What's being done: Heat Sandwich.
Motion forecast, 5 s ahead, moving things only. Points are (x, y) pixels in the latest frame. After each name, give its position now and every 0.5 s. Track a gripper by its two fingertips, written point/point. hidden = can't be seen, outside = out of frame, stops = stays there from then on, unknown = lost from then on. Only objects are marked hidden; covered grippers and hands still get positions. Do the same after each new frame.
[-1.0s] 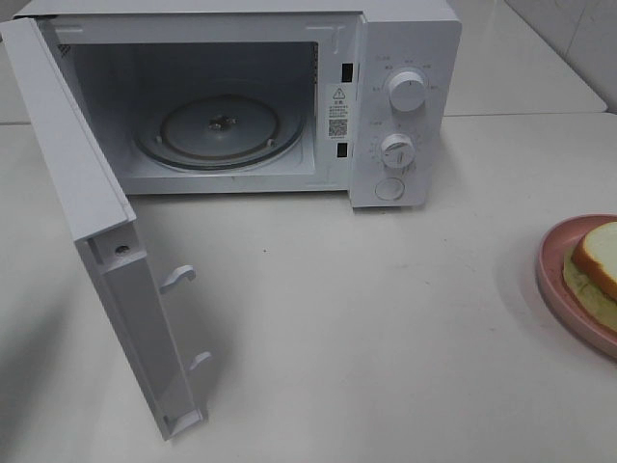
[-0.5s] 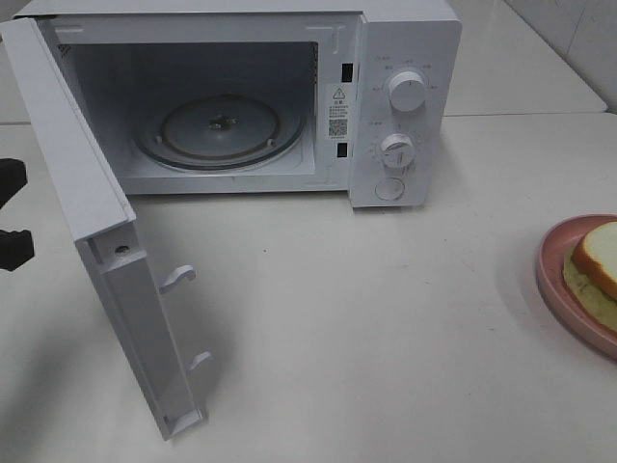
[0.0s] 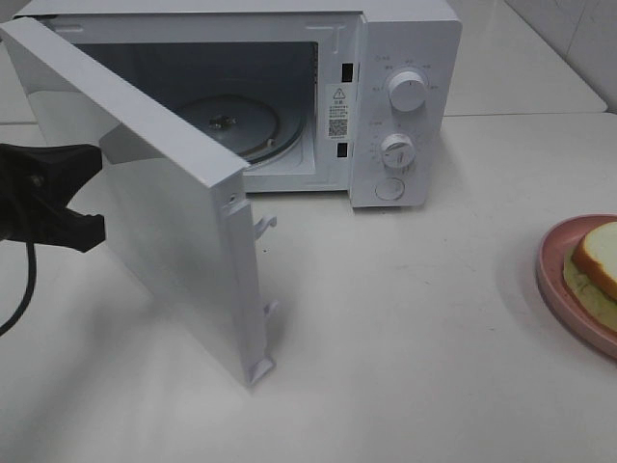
white microwave door: (148, 194) (187, 158) (197, 133) (198, 120) stops
black robot gripper: (100, 157)/(103, 229) (175, 125)/(193, 184) (228, 106)/(262, 153) (262, 76)/(304, 117) (274, 87)/(315, 125) (285, 98)/(326, 133) (297, 120)/(331, 148) (312, 159)/(326, 195) (238, 212)/(251, 272) (100, 203)/(113, 275) outside

